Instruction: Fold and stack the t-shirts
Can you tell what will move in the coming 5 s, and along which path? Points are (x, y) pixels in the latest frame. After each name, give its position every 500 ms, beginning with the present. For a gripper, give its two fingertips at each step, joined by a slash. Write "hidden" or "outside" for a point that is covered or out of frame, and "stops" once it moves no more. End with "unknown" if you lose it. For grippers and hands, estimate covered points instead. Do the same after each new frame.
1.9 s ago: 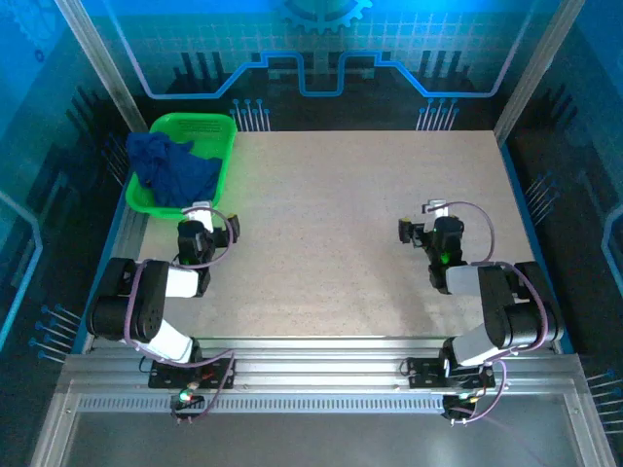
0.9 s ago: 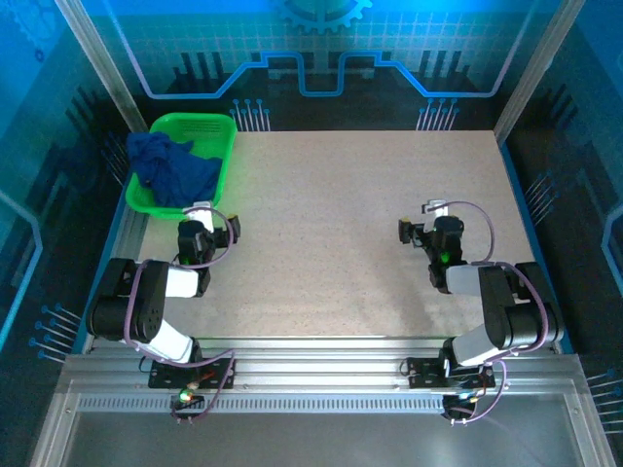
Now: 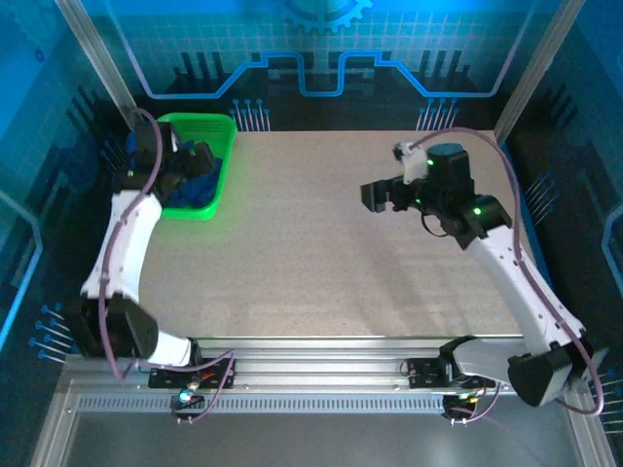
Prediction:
blue t-shirt: (172, 170) (172, 170) (173, 171) (177, 171) (188, 136) (292, 120) (343, 111) (352, 178) (347, 206) stops
robot's left gripper: (168, 171)/(203, 157) (163, 171)/(192, 157) (174, 188)/(201, 175) (193, 181)/(193, 180) (198, 115)/(199, 114) (283, 62)/(284, 62) (334, 76)/(335, 76) (343, 126)/(346, 123) (270, 184)/(288, 162) (271, 218)/(298, 207) (298, 198)/(323, 194)
robot's right gripper: (365, 188)/(398, 178) (320, 199)/(348, 187) (317, 198)/(343, 186) (318, 195)/(344, 184) (345, 191)/(375, 187) (389, 175)/(420, 180) (405, 177)/(436, 185) (405, 183)/(435, 192) (401, 197)/(431, 207) (377, 235)/(398, 247) (366, 230)/(379, 239)

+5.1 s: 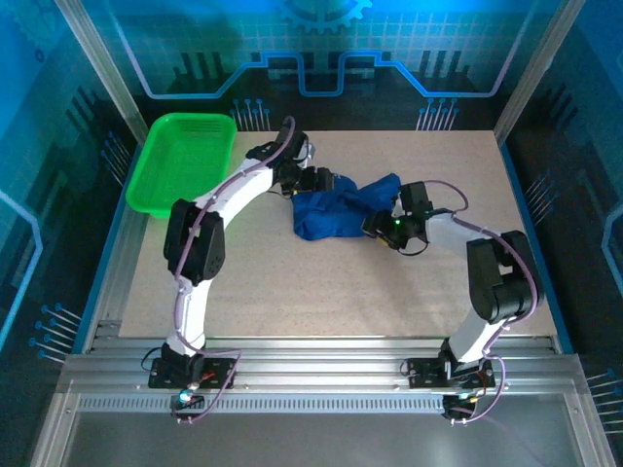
blue t-shirt: (345, 207) (345, 207) (342, 207) (339, 192) (351, 128) (349, 119) (351, 123) (344, 145) (349, 220) stops
robot's left gripper: (303, 190)/(327, 187) (305, 187)/(326, 186) (310, 195)/(310, 195) (272, 150)/(272, 150) (242, 77)/(242, 77) (198, 70)/(198, 69) (249, 58)/(249, 58) (253, 159)/(258, 153) (247, 196)/(270, 178) (306, 201)/(328, 199) (303, 206)/(322, 207)
robot's right gripper: (365, 229)/(377, 237) (363, 225)/(375, 234) (365, 223)/(366, 224) (391, 183)/(391, 183) (450, 109)/(450, 109) (471, 113)/(471, 113) (452, 98)/(452, 98) (429, 190)/(440, 198) (399, 214)/(420, 226) (382, 239)/(405, 247) (398, 249)/(420, 259)

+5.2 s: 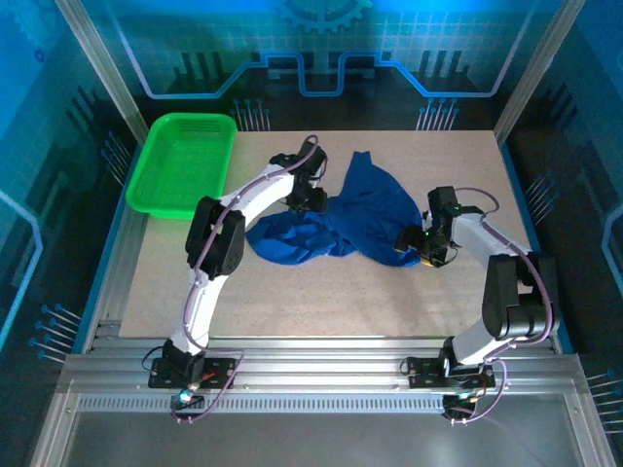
blue t-shirt: (349, 220) (348, 219) (341, 206) (340, 171) (349, 167) (349, 215) (360, 248) stops
robot's left gripper: (304, 209)/(319, 210) (314, 207)/(314, 207) (301, 173)/(301, 173) (249, 101)/(249, 101) (268, 64)/(268, 64) (274, 190)/(275, 190) (316, 241)/(330, 246) (264, 229)/(285, 219) (268, 265)/(283, 254) (275, 271)/(288, 261) (283, 267)/(288, 263)
robot's right gripper: (399, 249)/(421, 260) (402, 254)/(417, 263) (415, 229)/(415, 229) (463, 135)/(463, 135) (471, 88)/(471, 88) (449, 206)/(449, 206) (455, 227)/(455, 227) (454, 238)/(454, 238) (453, 242)/(453, 242) (452, 246)/(452, 246) (451, 250)/(451, 250)

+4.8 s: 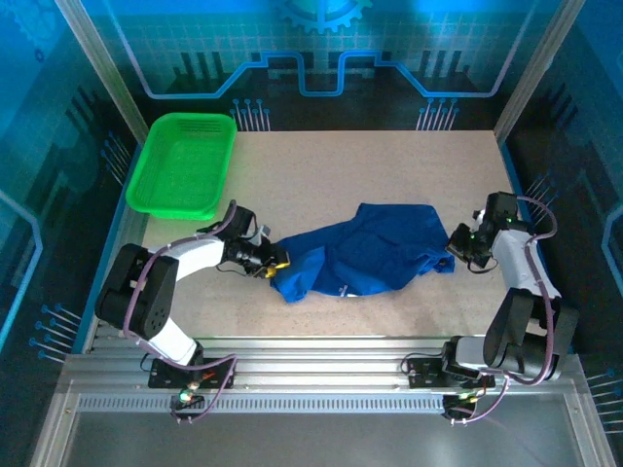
blue t-shirt: (362, 252) (362, 252) (362, 252) (362, 252) (362, 252) (362, 252) (361, 254) (359, 256) (359, 255) (361, 244) (372, 188)
robot's left gripper: (283, 270)/(289, 265) (284, 258)/(288, 254) (272, 265)/(280, 259) (272, 271)/(281, 265) (282, 270)/(283, 269) (282, 257)/(282, 257) (280, 274)/(284, 272) (282, 278)/(290, 274) (284, 281)/(291, 278) (283, 267)/(283, 267) (257, 141)/(257, 141)
robot's right gripper: (451, 250)/(451, 250) (451, 250)/(451, 250) (451, 250)/(451, 250) (451, 250)/(451, 250) (451, 249)/(451, 249) (452, 249)/(452, 249) (452, 249)/(452, 249) (452, 249)/(452, 249) (452, 249)/(452, 249) (452, 243)/(452, 243) (473, 161)/(473, 161)

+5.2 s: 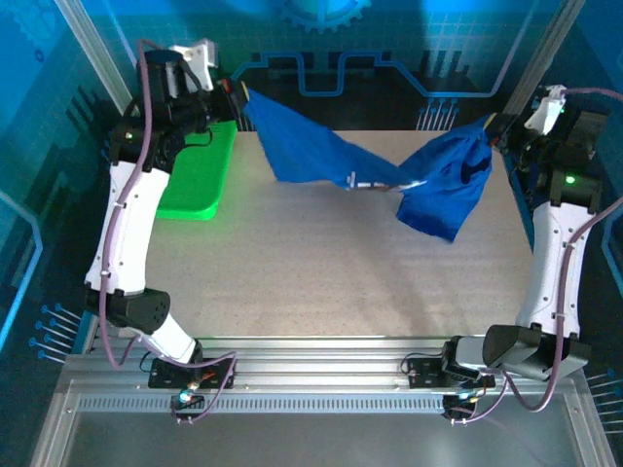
blue t-shirt: (376, 165) (359, 159) (352, 146) (347, 136) (344, 188) stops
robot's left gripper: (244, 90)/(244, 90) (218, 73)/(218, 73) (238, 48)/(238, 48) (239, 140)/(239, 140) (228, 262)/(253, 247) (233, 252)/(256, 235) (225, 251)/(241, 230) (229, 252)/(241, 231) (228, 252)/(239, 231) (223, 248)/(233, 226) (223, 247)/(231, 226)
robot's right gripper: (490, 122)/(490, 122) (493, 113)/(493, 113) (492, 58)/(492, 58) (464, 157)/(466, 158) (444, 240)/(459, 258) (396, 194)/(415, 199) (380, 171)/(396, 173) (371, 172)/(384, 175) (375, 175)/(378, 176) (375, 161)/(375, 161) (378, 151)/(378, 152)

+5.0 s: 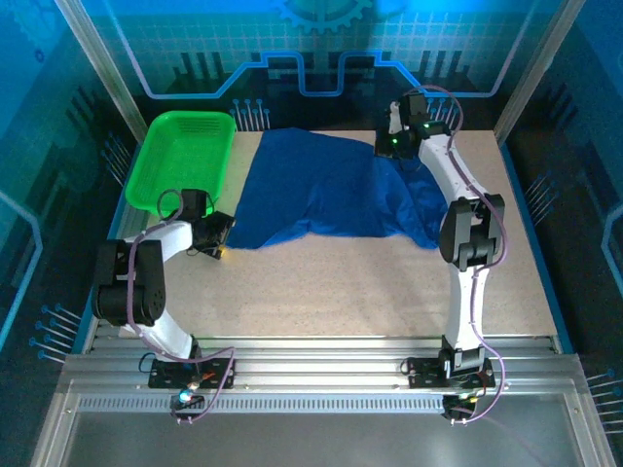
blue t-shirt: (343, 187) (343, 187) (343, 188) (345, 186) (354, 182) (363, 182) (351, 175) (360, 141) (370, 106) (359, 152) (340, 231)
robot's left gripper: (223, 247)/(231, 226) (224, 247)/(231, 230) (226, 248)/(230, 240) (237, 237)/(238, 237) (229, 178)/(229, 177) (220, 170)/(220, 170) (212, 68)/(212, 68) (219, 37)/(219, 37) (202, 29)/(202, 28) (230, 207)/(231, 206) (217, 274)/(217, 274)
robot's right gripper: (378, 150)/(378, 150) (383, 157)/(383, 157) (389, 166)/(389, 166) (405, 167)/(405, 167) (474, 164)/(475, 164) (483, 162)/(484, 162) (508, 79)/(508, 79) (499, 35)/(499, 36) (549, 37)/(549, 37) (481, 208)/(481, 208) (461, 265)/(461, 265)

